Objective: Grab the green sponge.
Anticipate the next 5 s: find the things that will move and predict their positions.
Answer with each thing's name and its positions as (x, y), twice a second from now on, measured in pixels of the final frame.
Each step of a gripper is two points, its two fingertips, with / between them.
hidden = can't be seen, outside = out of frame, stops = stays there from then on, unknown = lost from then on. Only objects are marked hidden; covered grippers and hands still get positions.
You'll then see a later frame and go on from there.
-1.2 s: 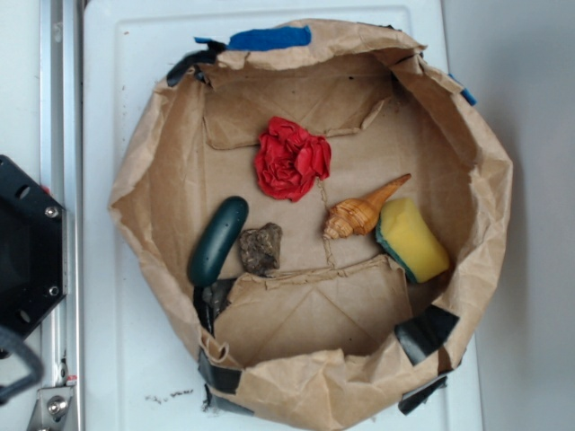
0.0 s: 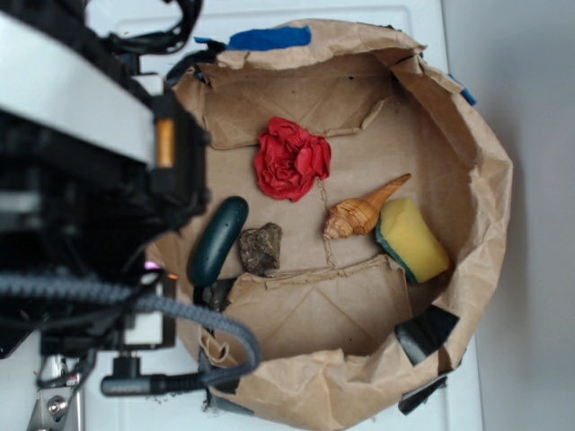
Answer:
black robot gripper: (162, 121)/(162, 283) (200, 137)/(190, 278) (251, 185)/(209, 291) (309, 214)/(232, 290) (355, 210)/(264, 264) (358, 210)/(272, 257) (376, 214)/(294, 257) (417, 212)/(336, 256) (441, 207)/(361, 251) (439, 206)/(362, 252) (437, 205)/(363, 255)

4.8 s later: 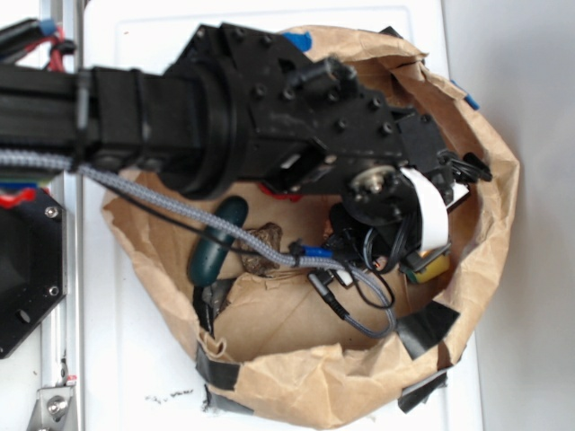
yellow and green sponge: (412, 240) (412, 240) (412, 240) hidden hidden hidden (420, 240) (413, 239) (395, 242) (351, 263) (338, 239)
black robot gripper: (437, 205)/(362, 254) (437, 206)/(365, 256) (438, 215)/(369, 260) (441, 222)/(377, 261) (435, 227)/(388, 257) (433, 228)/(392, 255) (438, 226)/(396, 252) (432, 225)/(390, 251) (415, 226)/(372, 254) (375, 246)/(324, 277) (365, 224)/(307, 251)

